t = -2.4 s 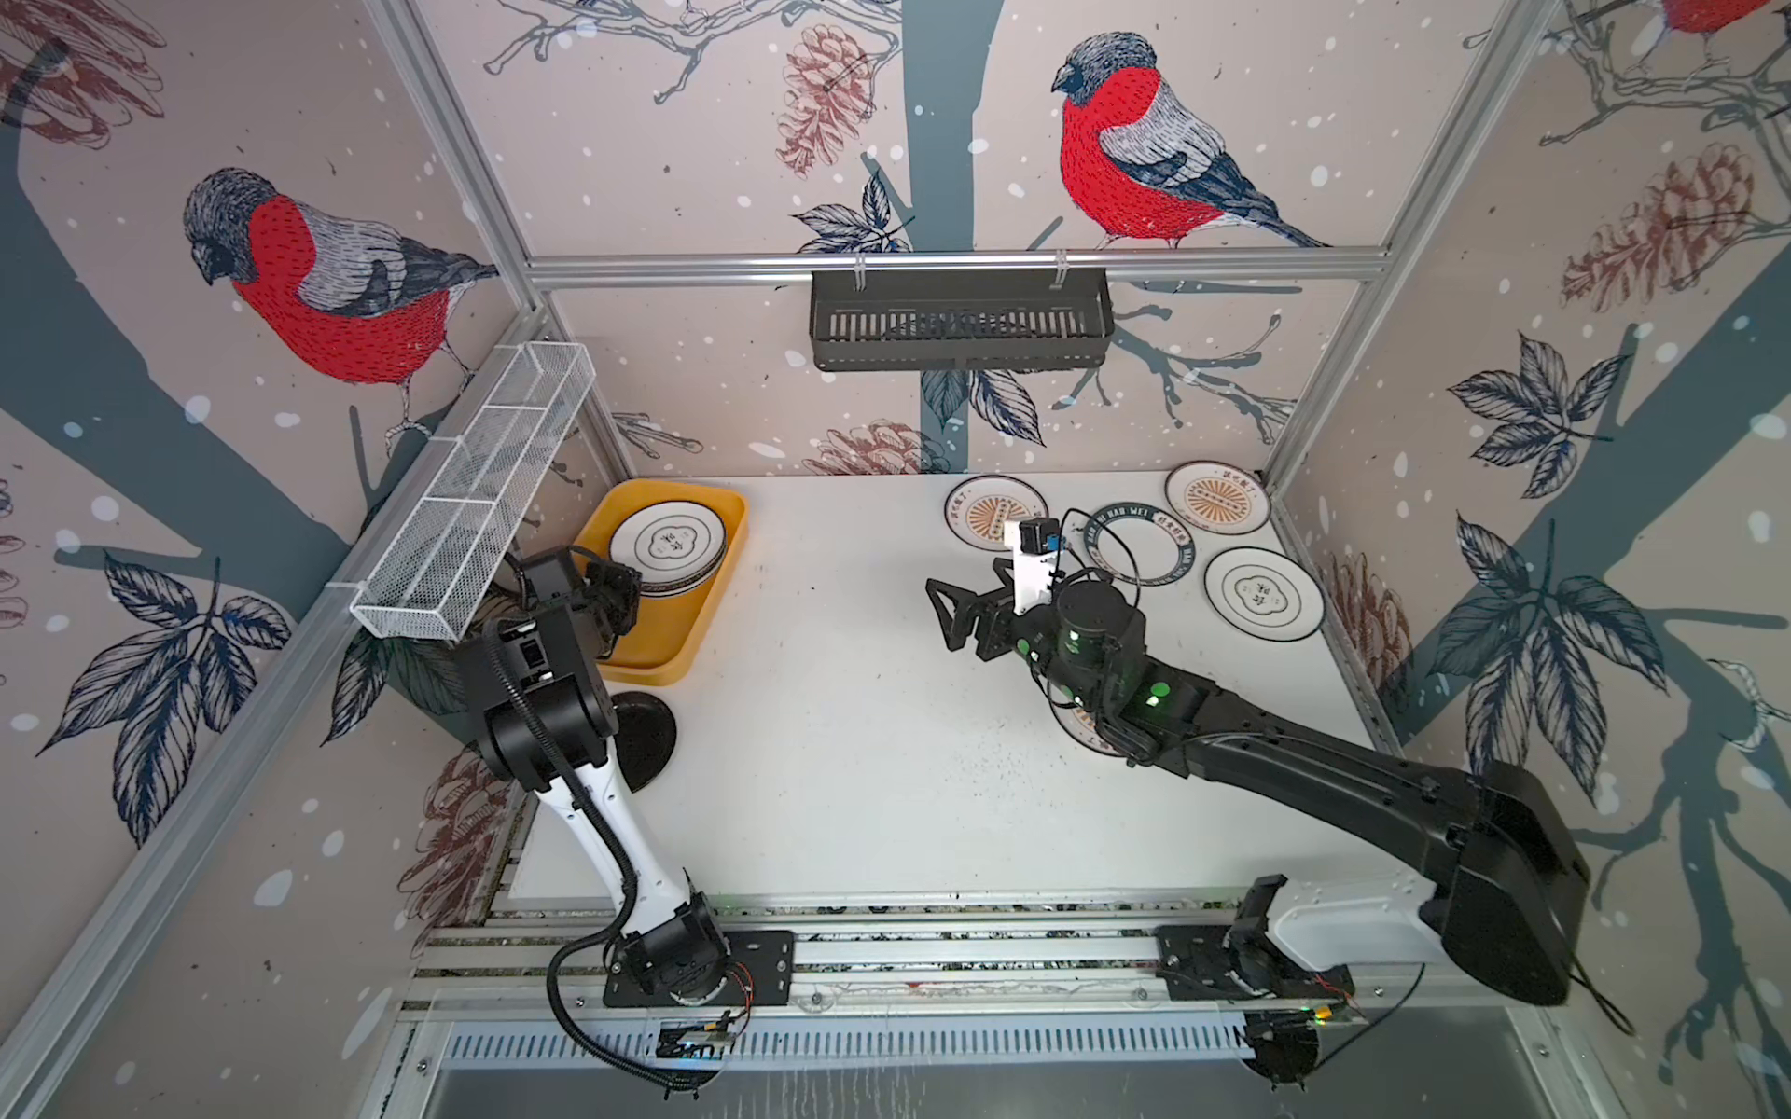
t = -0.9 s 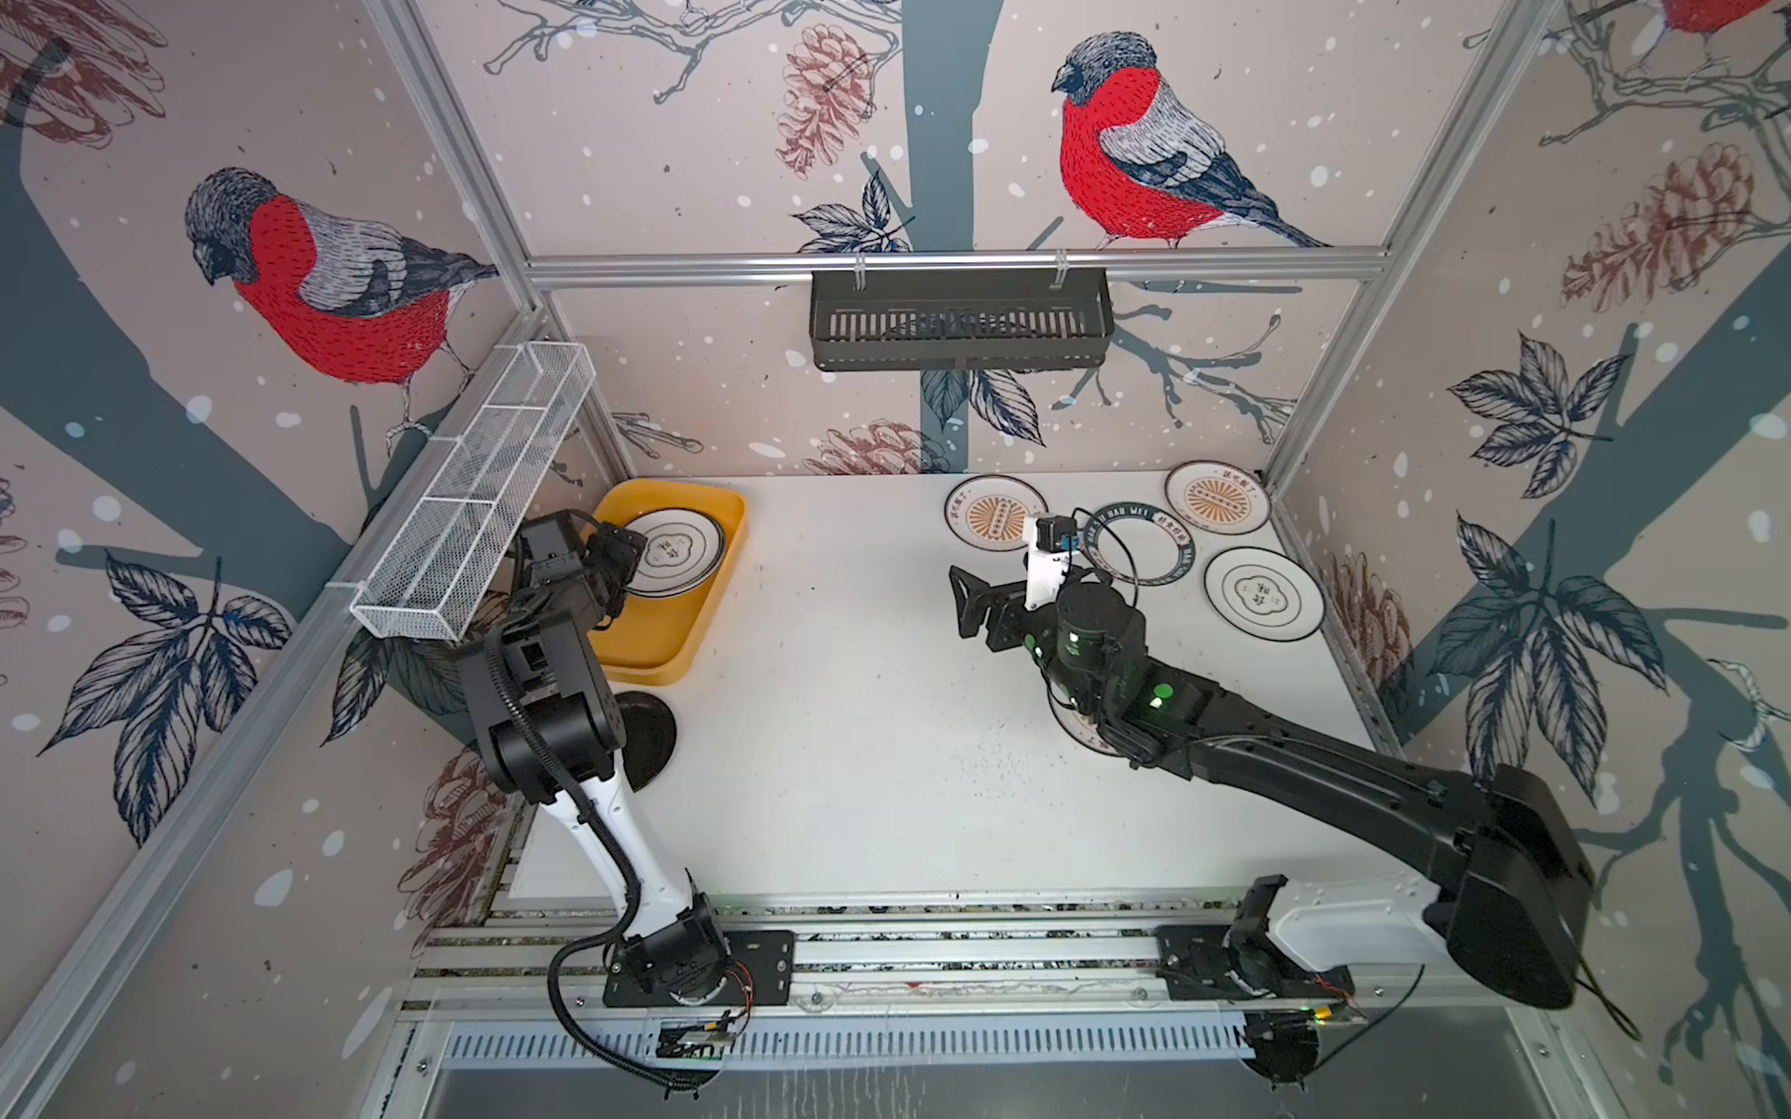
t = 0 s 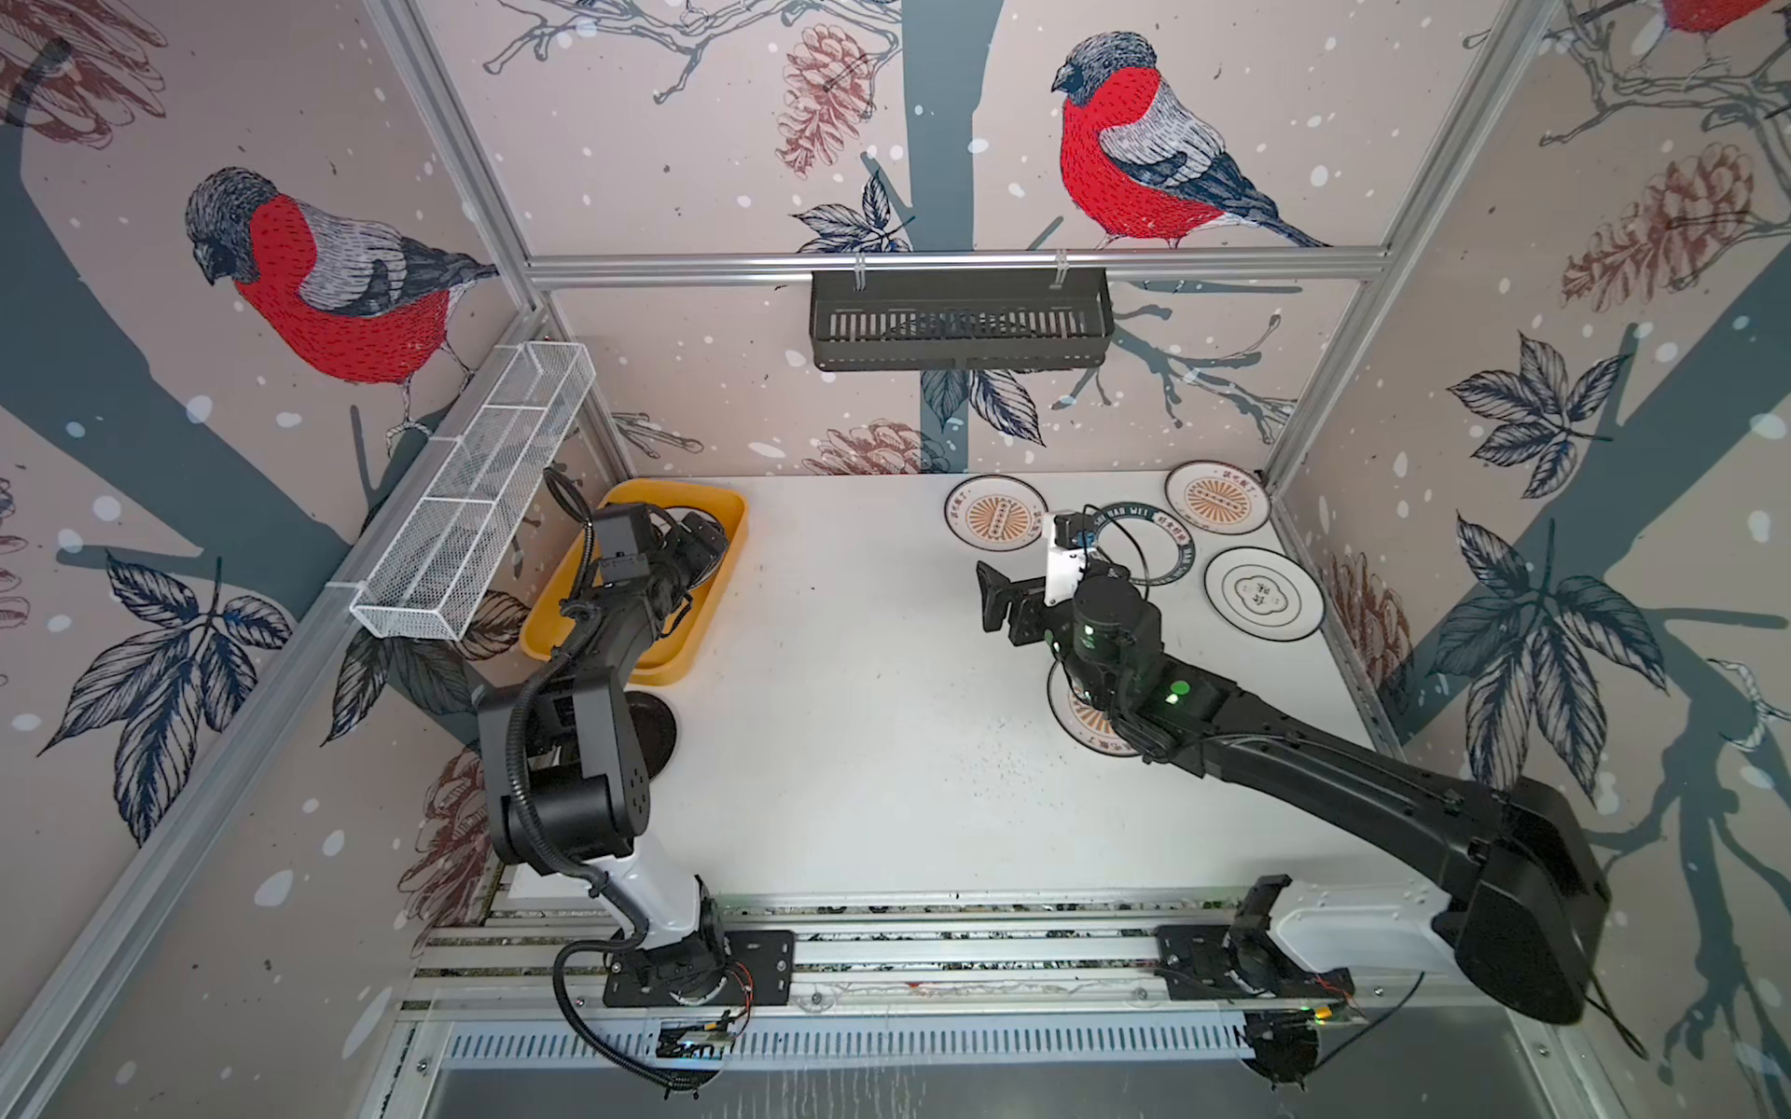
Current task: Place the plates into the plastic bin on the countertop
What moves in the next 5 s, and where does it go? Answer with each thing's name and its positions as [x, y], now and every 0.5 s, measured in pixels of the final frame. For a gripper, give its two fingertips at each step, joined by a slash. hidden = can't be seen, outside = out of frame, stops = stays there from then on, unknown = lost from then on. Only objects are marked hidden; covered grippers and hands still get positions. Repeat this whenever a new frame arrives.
orange sunburst plate: [1111, 697] [1111, 697] [1111, 697] [1111, 697] [1110, 696] [1091, 690] [1085, 683] [1064, 662] [967, 616] [869, 570] [766, 548]
robot's left gripper: [684, 572]/[718, 529] [796, 547]/[835, 519] [949, 604]/[990, 593] [1019, 636]/[1063, 635] [1024, 662]/[1066, 659] [1030, 670]/[1067, 667] [1035, 677]/[1052, 674] [1027, 659]/[1030, 657] [966, 614]/[968, 612] [845, 572]/[846, 570] [728, 578]/[729, 575]
robot's right gripper: [979, 564]/[1047, 552] [1098, 539]/[1162, 556] [1178, 610]/[1230, 651] [1163, 655]/[1208, 697] [1138, 663]/[1179, 704] [1103, 658]/[1141, 696] [1104, 650]/[1142, 689] [1107, 629]/[1144, 664] [1097, 570]/[1136, 588] [1007, 575]/[1044, 567] [905, 598]/[938, 567]

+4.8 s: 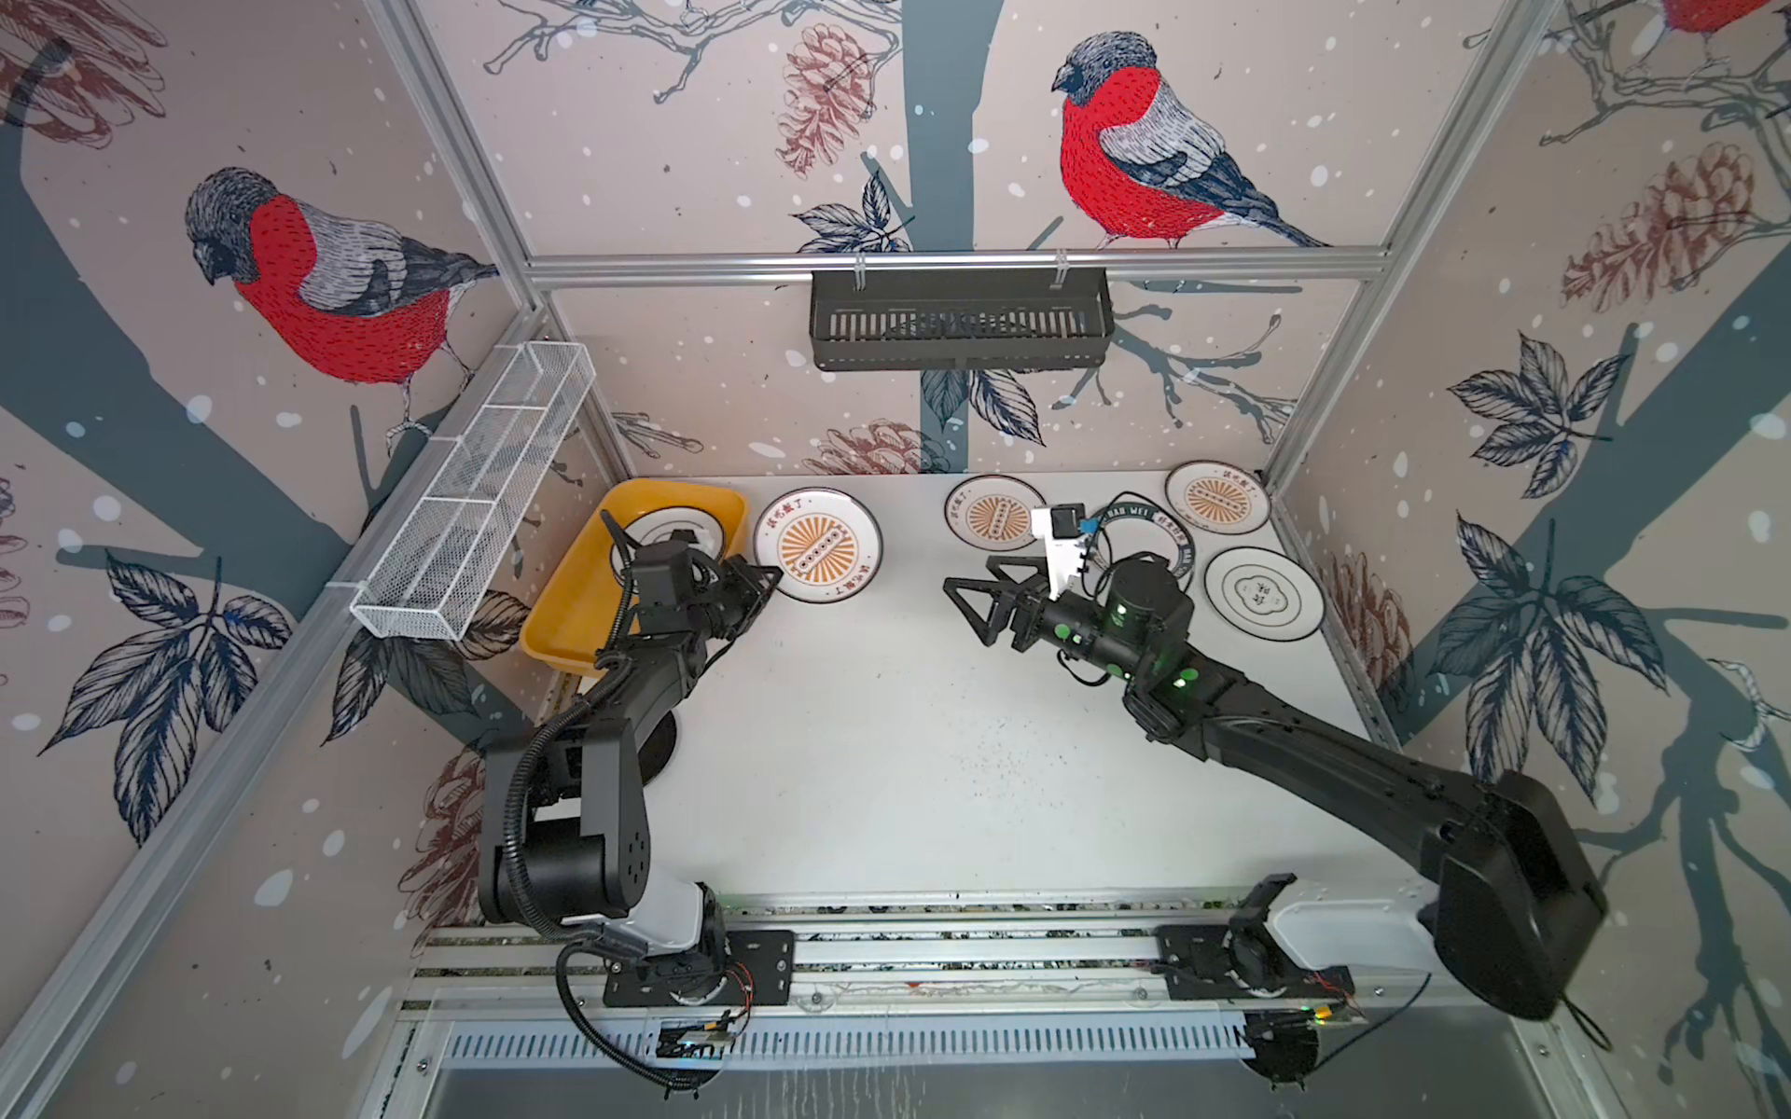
orange sunburst plate: [817, 546] [708, 551] [664, 549] [643, 543] [653, 548] stops
robot's left gripper: [779, 574]/[780, 571] [682, 589]/[682, 586] [640, 588]/[641, 585] [627, 584]/[627, 581] [637, 577]/[637, 572] [646, 574]/[648, 558] [649, 578]/[661, 541] [630, 598]/[662, 547] [678, 564]/[722, 522] [776, 551]/[825, 521] [861, 549]/[903, 521]
robot's right gripper: [948, 585]/[983, 563] [876, 608]/[910, 573] [879, 595]/[921, 564] [889, 593]/[935, 565] [891, 590]/[938, 563] [889, 585]/[937, 559] [888, 586]/[936, 560] [903, 583]/[954, 560] [945, 569]/[996, 560] [1011, 549]/[1063, 557] [1031, 506]/[1074, 522]

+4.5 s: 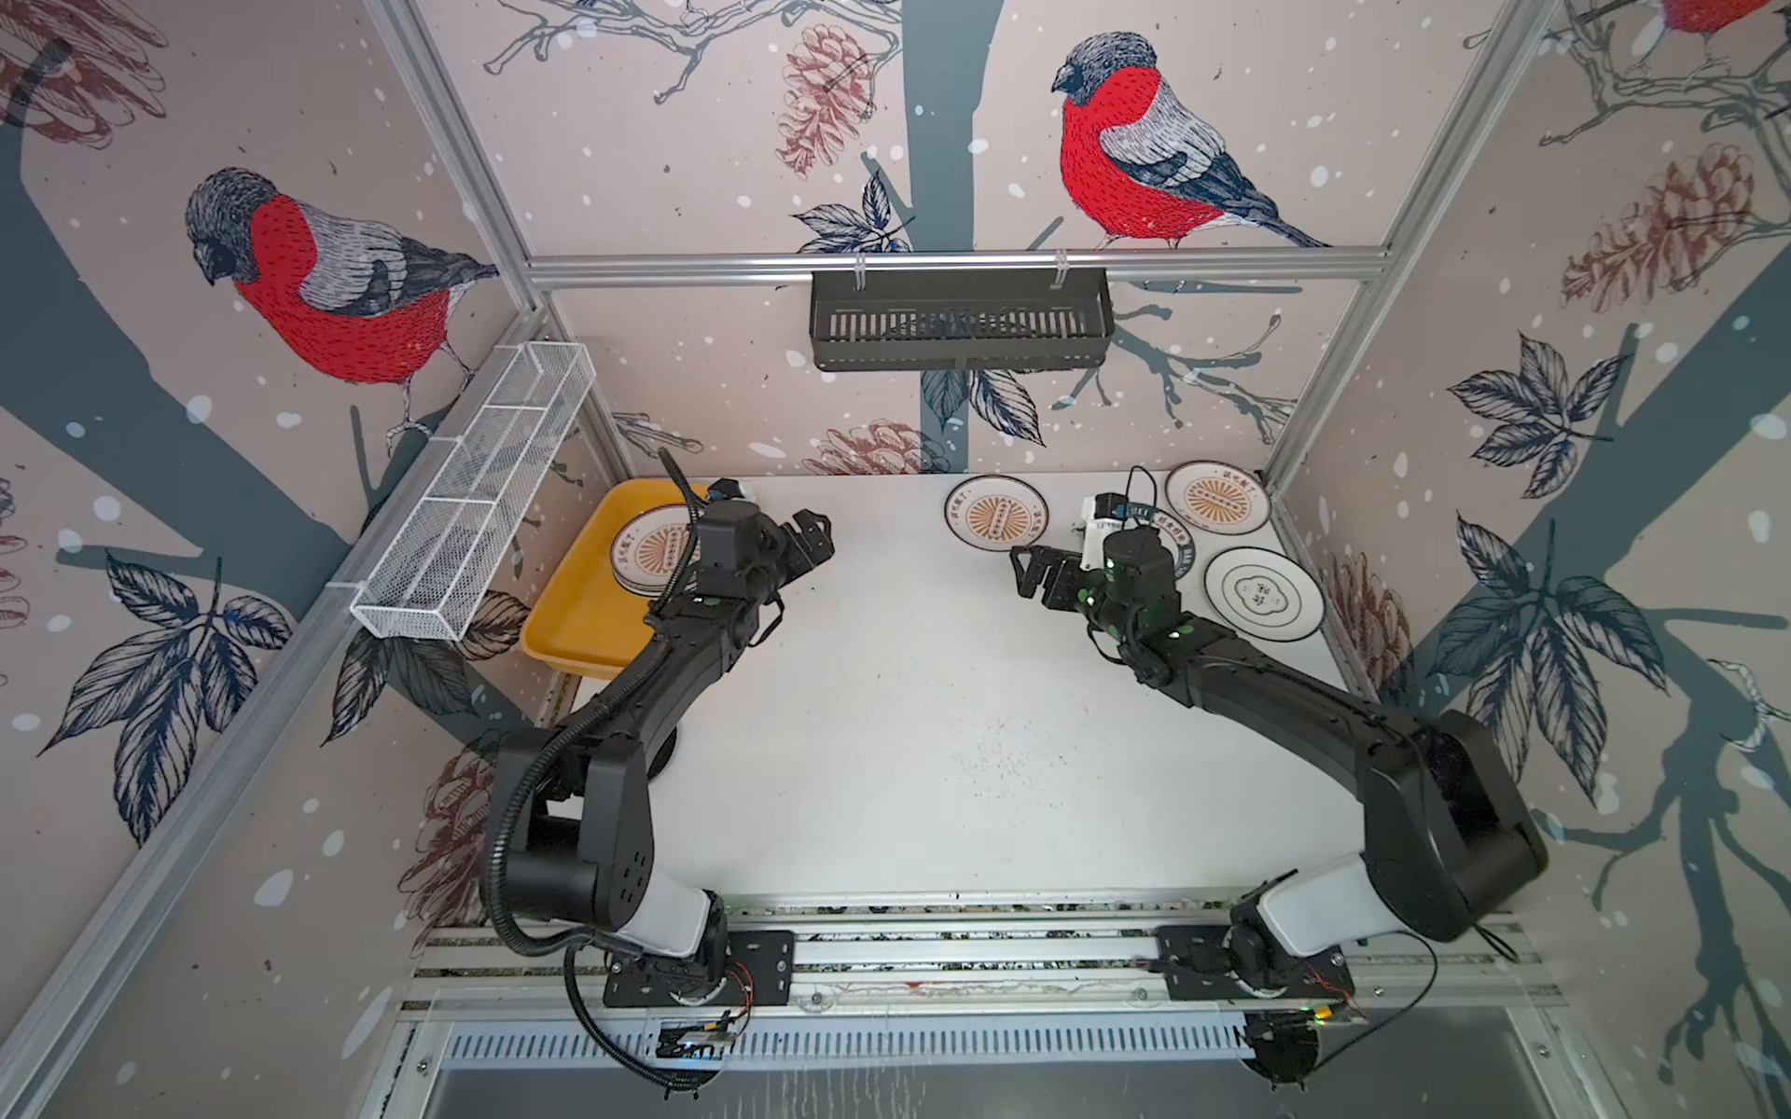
orange sunburst plate: [996, 512] [996, 512] [996, 512] [992, 510] [983, 506] [973, 504] [971, 504] [960, 529] [891, 527] [785, 528] [698, 545]
robot's left gripper: [776, 551]/[825, 521] [861, 549]/[903, 521] [887, 558]/[925, 529] [900, 554]/[936, 525] [913, 540]/[946, 512] [940, 530]/[960, 507] [945, 529]/[947, 524] [928, 554]/[929, 552] [860, 569]/[861, 567] [756, 566]/[757, 563] [659, 588]/[660, 584]
robot's right gripper: [1011, 549]/[1063, 557] [1031, 506]/[1074, 522] [1028, 483]/[1058, 501] [1019, 478]/[1043, 500] [1015, 483]/[1037, 506] [1004, 487]/[1027, 509] [997, 504]/[1019, 524] [1012, 511]/[1039, 526] [992, 548]/[1036, 546] [979, 574]/[1032, 565] [987, 583]/[1043, 571]

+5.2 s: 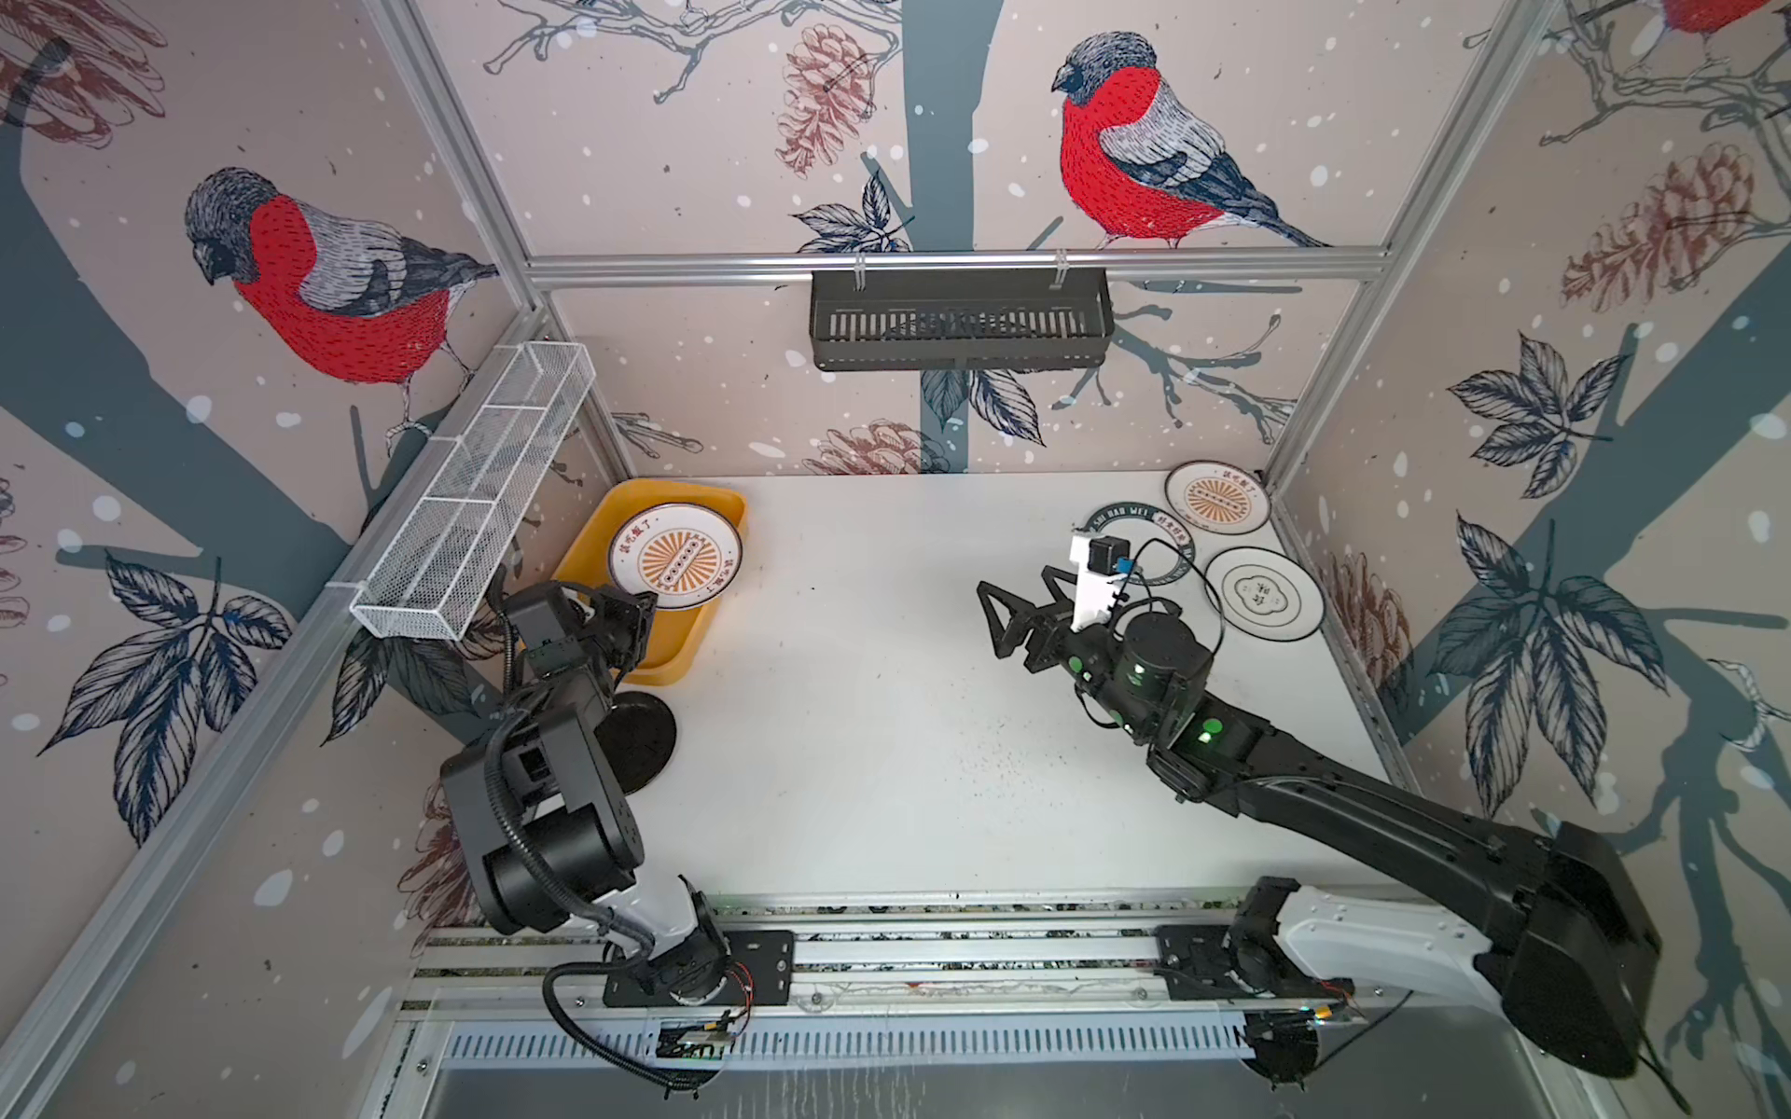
robot's left gripper: [652, 597]/[653, 594] [634, 582]/[635, 579] [643, 580]/[643, 577] [650, 575]/[651, 568] [638, 582]/[643, 543] [618, 595]/[634, 540] [671, 576]/[702, 528] [809, 552]/[845, 526] [928, 582]/[970, 574] [970, 580]/[1017, 580] [968, 580]/[1016, 578]
robot's right gripper: [981, 587]/[1036, 571] [911, 584]/[961, 558] [907, 580]/[957, 555] [921, 575]/[974, 554] [929, 577]/[982, 558] [950, 564]/[1004, 554] [1032, 545]/[1088, 561] [1131, 549]/[1180, 583] [1177, 514]/[1215, 551] [1182, 489]/[1211, 526] [1163, 487]/[1189, 523]

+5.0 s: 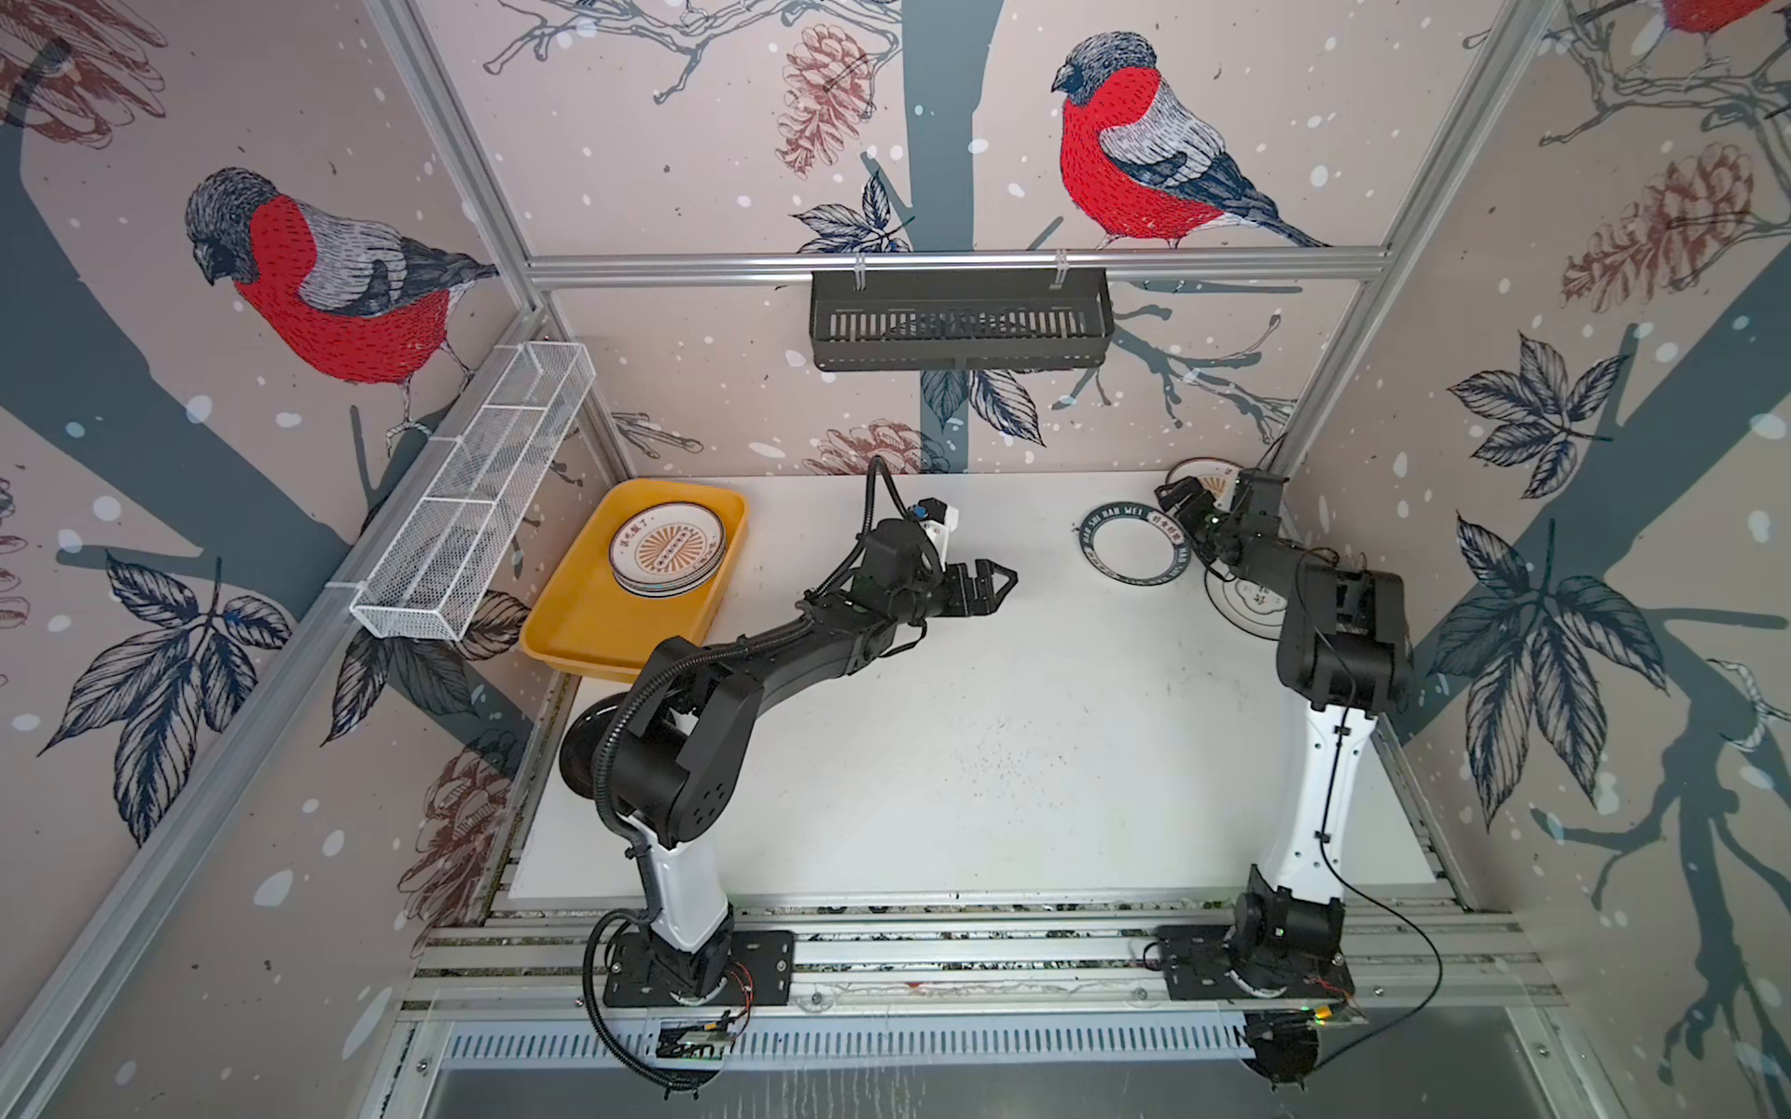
white plate with dark green rim: [1133, 543] [1077, 543] [1000, 542] [947, 553] [918, 565] [883, 567] [813, 557] [741, 557] [669, 557] [663, 541] [662, 536]
robot's left gripper: [967, 579]/[1015, 577] [922, 576]/[964, 559] [905, 588]/[939, 560] [884, 570]/[909, 544] [876, 577]/[880, 573] [842, 582]/[844, 580] [750, 575]/[751, 573] [672, 592]/[673, 590] [629, 595]/[629, 592] [618, 581]/[618, 578] [630, 571]/[630, 568]
robot's right gripper: [1160, 487]/[1186, 523] [1093, 492]/[1122, 521] [1000, 510]/[1028, 527] [951, 528]/[976, 542] [946, 529]/[971, 545] [982, 496]/[1015, 509] [998, 526]/[1048, 524] [947, 562]/[1007, 546] [872, 579]/[925, 547] [874, 575]/[928, 544] [880, 568]/[937, 540]

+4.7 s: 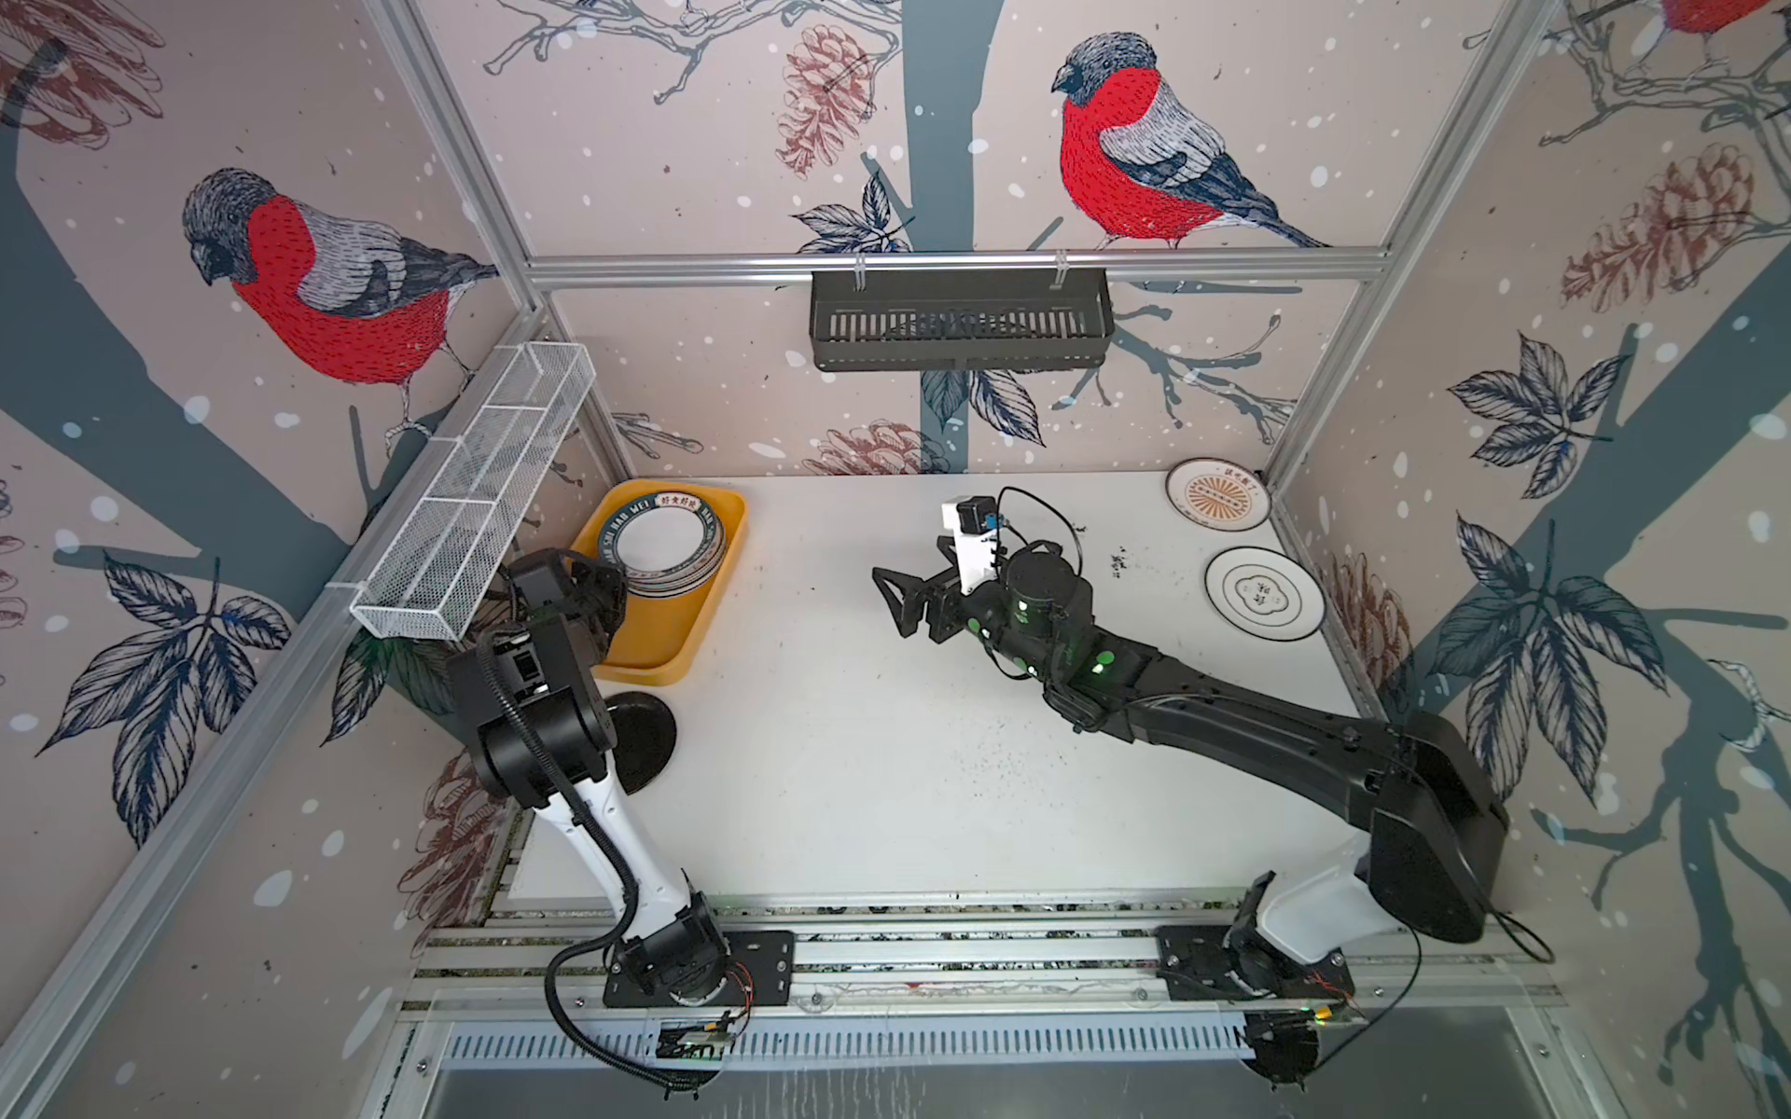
white plate with thin black rings: [1262, 593] [1262, 593] [1262, 593] [1262, 593] [1262, 593] [1262, 593] [1262, 593] [1262, 593] [1262, 593] [1257, 591] [1223, 579]
robot's left gripper: [623, 569]/[623, 566] [629, 572]/[629, 569] [631, 573]/[634, 556] [612, 584]/[627, 539] [623, 605]/[651, 550] [695, 586]/[734, 544] [832, 558]/[877, 539] [960, 567]/[1005, 562] [980, 566]/[1026, 562] stops
robot's right gripper: [877, 571]/[933, 542] [884, 565]/[942, 538] [887, 568]/[945, 542] [898, 573]/[956, 547] [949, 542]/[1011, 535] [1065, 523]/[1126, 540] [1191, 534]/[1246, 571] [1302, 552]/[1348, 599] [1302, 573]/[1347, 617] [1288, 564]/[1326, 602] [1213, 532]/[1254, 556]

